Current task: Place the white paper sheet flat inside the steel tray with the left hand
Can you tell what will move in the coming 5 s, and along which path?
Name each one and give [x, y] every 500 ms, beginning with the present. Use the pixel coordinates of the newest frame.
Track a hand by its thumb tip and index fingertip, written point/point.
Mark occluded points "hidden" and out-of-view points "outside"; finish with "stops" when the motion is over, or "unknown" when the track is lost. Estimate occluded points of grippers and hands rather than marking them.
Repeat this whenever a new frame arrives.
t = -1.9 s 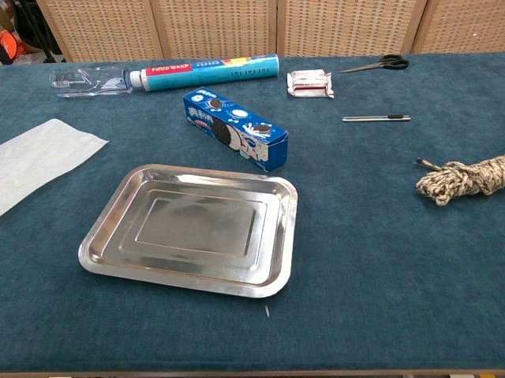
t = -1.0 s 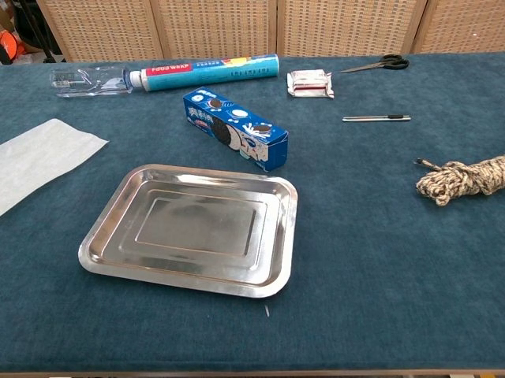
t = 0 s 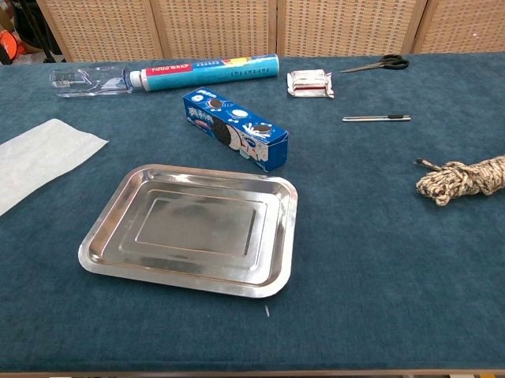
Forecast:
white paper sheet: [33, 162] [33, 162] [33, 162] [33, 162] [33, 164] [33, 165] [34, 162] [32, 155] [26, 154] [21, 157] [17, 159]
left robot hand: outside outside outside [0, 206]/[10, 191] [0, 213]/[19, 197] [0, 215]/[24, 201] [0, 210]/[21, 202] [3, 200]/[15, 199] [1, 198]/[7, 201] [0, 197]/[2, 202] outside

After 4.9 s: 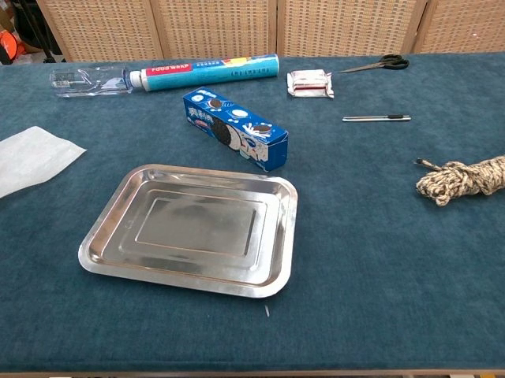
white paper sheet: [19, 161] [13, 153] [17, 124] [54, 96] [116, 87] [169, 100] [190, 158] [188, 206] [192, 218] [204, 219] [210, 219]
left robot hand: outside outside outside [17, 14]/[30, 20] [68, 6]/[82, 9] [113, 17]/[127, 23] [125, 77]/[138, 94] [115, 137]/[124, 154] [121, 165]/[129, 182] [137, 182]/[144, 199] [144, 191]/[149, 208]

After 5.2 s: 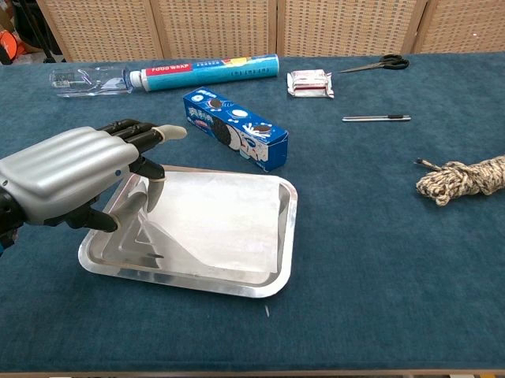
white paper sheet: [210, 220] [213, 224] [210, 224] [211, 226] [211, 227] [209, 228] [205, 229] [204, 225] [208, 224] [210, 224] [211, 227]
left robot hand: [144, 195]/[148, 211] [149, 203]/[153, 220] [146, 200]/[149, 217] [149, 209]/[150, 226] [149, 218]/[150, 236] [145, 221]/[145, 239] [141, 219]/[140, 237] [143, 214]/[141, 232] [148, 217]/[146, 235] [150, 222]/[149, 240] [151, 231]/[150, 249]

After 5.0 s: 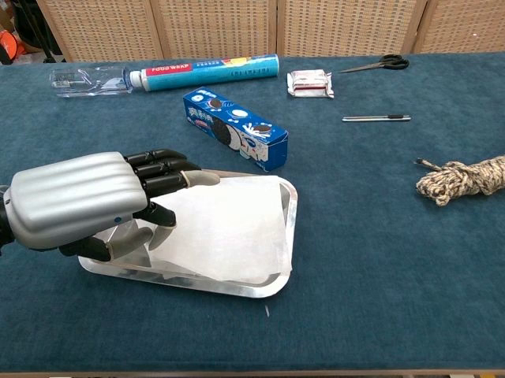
white paper sheet: [211, 227] [199, 227] [199, 227] [200, 225] [201, 223] [202, 222] [200, 224] stops
left robot hand: [151, 231]/[150, 249] [131, 217]/[129, 235] [133, 219]/[130, 237] [132, 219]/[132, 235] [130, 222]/[138, 232] [129, 231]/[153, 229] [125, 243]/[152, 238] [120, 246]/[148, 243] [113, 260]/[151, 246] [121, 223]/[155, 196] [145, 198]/[170, 169]

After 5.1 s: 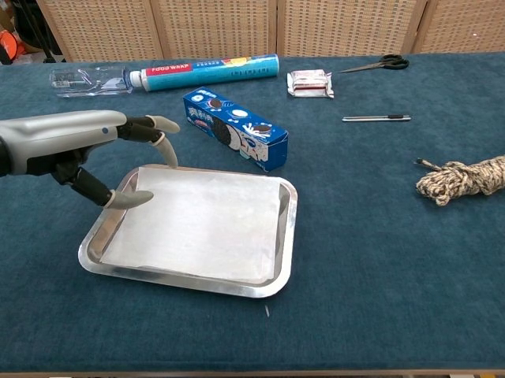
left robot hand: [152, 195]/[174, 167] [183, 192]/[207, 174] [208, 211]/[230, 195] [213, 228]/[232, 209] [223, 230]/[240, 210] [234, 237]/[249, 216] [238, 248]/[253, 226] [240, 251]/[257, 228] [228, 201]/[246, 172] [164, 150]/[183, 98] [43, 149]/[61, 76]

